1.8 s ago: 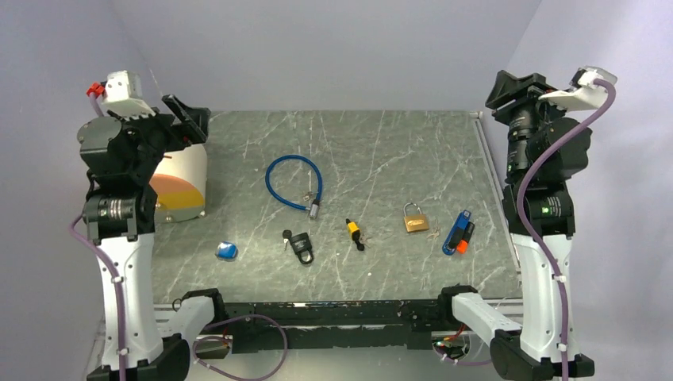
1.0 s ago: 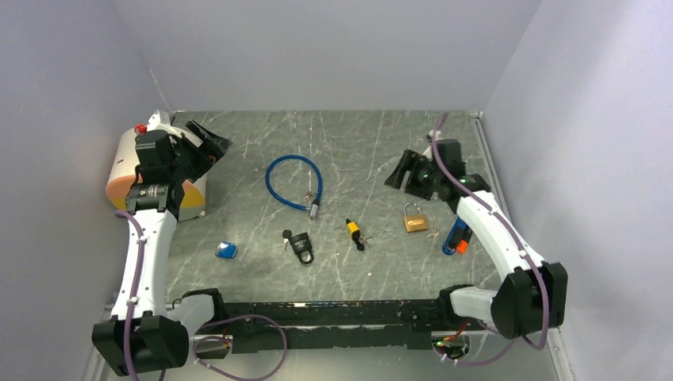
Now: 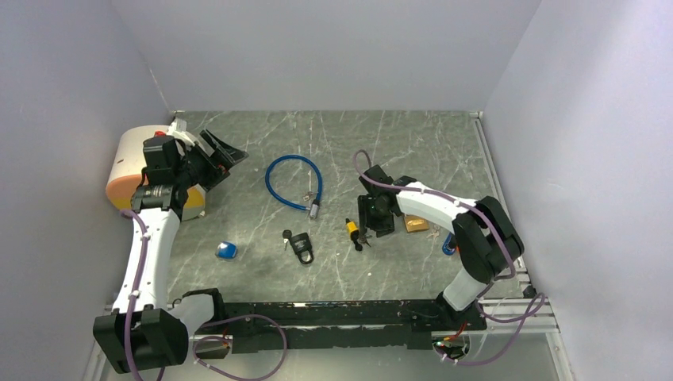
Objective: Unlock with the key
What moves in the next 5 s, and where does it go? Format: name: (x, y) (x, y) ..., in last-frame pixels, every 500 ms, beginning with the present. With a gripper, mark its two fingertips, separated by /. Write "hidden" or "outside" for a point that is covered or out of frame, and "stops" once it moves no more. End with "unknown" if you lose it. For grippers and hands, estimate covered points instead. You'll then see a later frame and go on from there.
small silver keys: (365, 239) (366, 240) (365, 233) (346, 204) (320, 187) (305, 181) (301, 175) stops
robot's left gripper: (228, 171)/(245, 154) (226, 175)/(244, 158) (228, 179)/(246, 162) (242, 172)/(256, 156) (290, 167)/(300, 157) (299, 163)/(305, 153) (300, 164)/(303, 171) (306, 169)/(305, 172) (304, 168)/(305, 173) stops
robot's right gripper: (361, 235)/(376, 235) (359, 238)/(370, 238) (364, 231)/(364, 231) (357, 201)/(357, 201) (315, 180)/(315, 179) (308, 177)/(308, 177) (306, 170)/(307, 169) stops

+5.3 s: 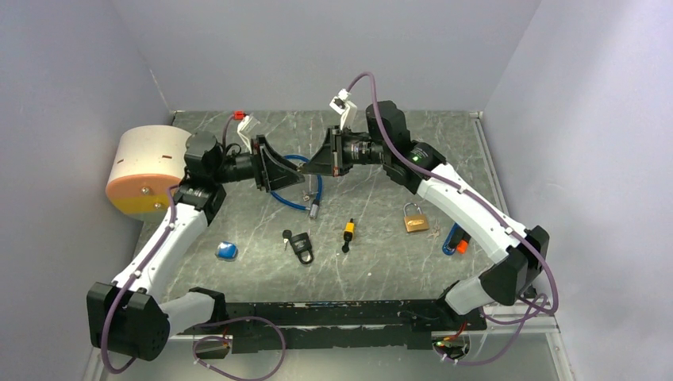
small silver keys: (298, 175) (301, 175) (304, 170) (309, 165) (309, 163) (309, 159) (309, 160) (307, 161) (307, 165) stops
robot's left gripper: (302, 170)/(304, 177) (303, 170)/(303, 171) (305, 165)/(305, 165) (307, 160)/(307, 160) (307, 159)/(308, 159) (307, 161)/(307, 161) (307, 162)/(307, 162) (298, 158)/(306, 163) (301, 161)/(303, 165) (306, 171)/(306, 174) (310, 169)/(310, 169)
robot's right gripper: (303, 170)/(304, 169) (305, 170)/(305, 170) (303, 176)/(312, 172) (304, 173)/(306, 172) (308, 168)/(312, 166) (310, 149)/(314, 146) (306, 147)/(306, 147) (307, 146)/(307, 146) (307, 156)/(307, 155) stops

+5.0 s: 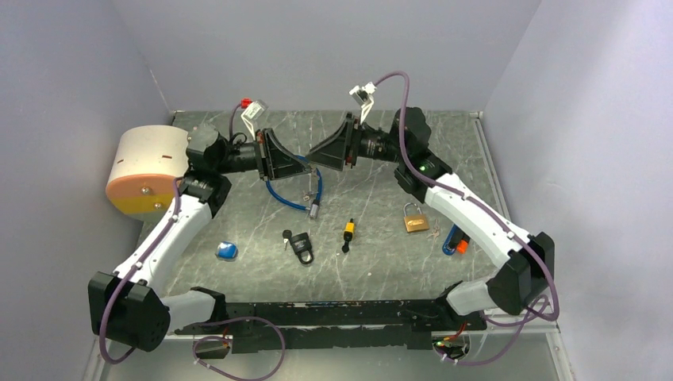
small silver keys: (309, 168) (312, 159) (312, 158) (312, 163) (312, 167) (311, 164) (310, 156) (314, 159) (336, 177) (373, 207) (402, 230)
robot's left gripper: (311, 168)/(311, 168) (311, 157)/(311, 157) (312, 155)/(312, 155) (311, 150)/(310, 154) (312, 156)/(312, 156) (313, 158)/(313, 158) (312, 145)/(312, 145) (308, 140)/(311, 143) (270, 148)/(291, 152) (301, 213)/(323, 212) (342, 218)/(369, 221)
robot's right gripper: (306, 156)/(310, 151) (314, 148)/(317, 146) (312, 149)/(312, 149) (312, 154)/(312, 154) (311, 166)/(311, 166) (310, 166)/(310, 165) (309, 158)/(309, 157) (310, 159)/(310, 159) (332, 163)/(332, 162) (377, 203)/(377, 203) (413, 222)/(413, 222)

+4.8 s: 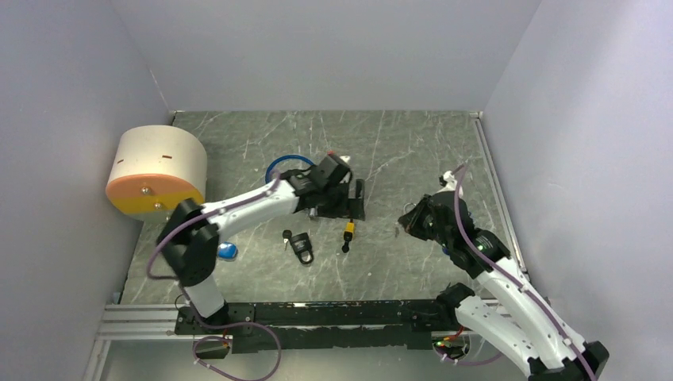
yellow and black padlock: (349, 233) (349, 233) (347, 217) (344, 182) (341, 148) (349, 141) (352, 141) (343, 152) (335, 196) (332, 218) (335, 222)
small silver keys: (397, 227) (413, 235) (405, 229) (389, 218) (373, 206) (367, 198) (364, 194) (363, 195) (374, 213) (385, 222) (389, 225)
robot's left gripper: (336, 216)/(362, 217) (338, 232)/(359, 234) (341, 233)/(357, 236) (348, 228)/(353, 229) (342, 145)/(345, 144) (356, 134)/(357, 130) (356, 134)/(356, 128) (348, 145)/(351, 140) (329, 200)/(336, 199) (326, 214)/(332, 215) (330, 219)/(336, 221)
robot's right gripper: (402, 218)/(402, 218) (417, 227)/(417, 227) (413, 222)/(413, 222) (402, 216)/(402, 216) (374, 196)/(374, 196) (368, 180)/(368, 180) (366, 181)/(366, 181) (364, 182)/(364, 182) (376, 206)/(376, 206) (388, 214)/(389, 214) (391, 217)/(391, 217)

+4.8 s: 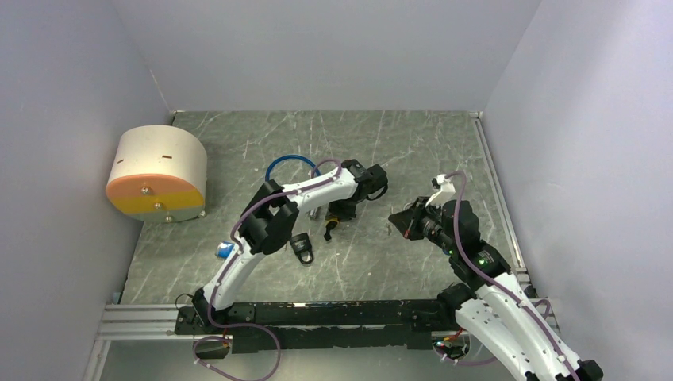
yellow and black padlock: (332, 222) (340, 222) (342, 222) (341, 222) (341, 222) (342, 219) (345, 214) (348, 209) (349, 207) (348, 203) (346, 201)
small silver keys: (389, 225) (388, 225) (387, 226) (386, 228) (383, 230) (376, 229) (365, 227) (354, 225) (353, 223) (351, 218) (348, 213)
robot's left gripper: (329, 219)/(335, 220) (329, 220)/(345, 223) (329, 226)/(354, 228) (330, 226)/(354, 222) (333, 227)/(349, 222) (335, 222)/(347, 217) (347, 212)/(358, 205) (347, 215)/(358, 207) (349, 212)/(360, 204) (347, 209)/(357, 201) (346, 207)/(357, 200)
robot's right gripper: (391, 216)/(392, 216) (391, 217)/(391, 217) (391, 217)/(391, 217) (389, 219)/(389, 219) (385, 223)/(386, 223) (371, 227)/(371, 227) (354, 230)/(354, 230) (354, 222)/(354, 222) (355, 219)/(355, 219) (352, 214)/(352, 214) (351, 209)/(351, 209)

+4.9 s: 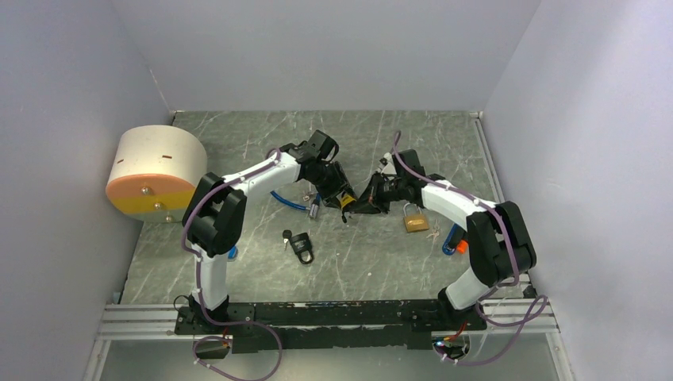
yellow and black padlock: (346, 201) (346, 198) (346, 195) (347, 195) (347, 193) (344, 188) (351, 178) (358, 169) (363, 172) (366, 177) (368, 178)
small silver keys: (348, 214) (350, 210) (351, 206) (352, 206) (352, 203) (349, 196) (357, 186) (363, 178) (362, 188) (361, 196) (360, 198)
robot's left gripper: (346, 208)/(357, 200) (346, 203)/(357, 196) (344, 198)/(355, 190) (346, 199)/(356, 191) (347, 197)/(357, 189) (344, 192)/(354, 182) (351, 183)/(360, 174) (361, 163)/(368, 157) (357, 173)/(365, 173) (369, 176)/(371, 181) (373, 182)/(371, 187)
robot's right gripper: (351, 209)/(351, 210) (353, 197)/(360, 199) (358, 203)/(364, 204) (356, 202)/(359, 202) (355, 199)/(355, 199) (350, 190)/(350, 190) (358, 185)/(358, 185) (365, 170)/(364, 170) (383, 160)/(389, 161) (377, 161)/(386, 161) (374, 163)/(380, 161)

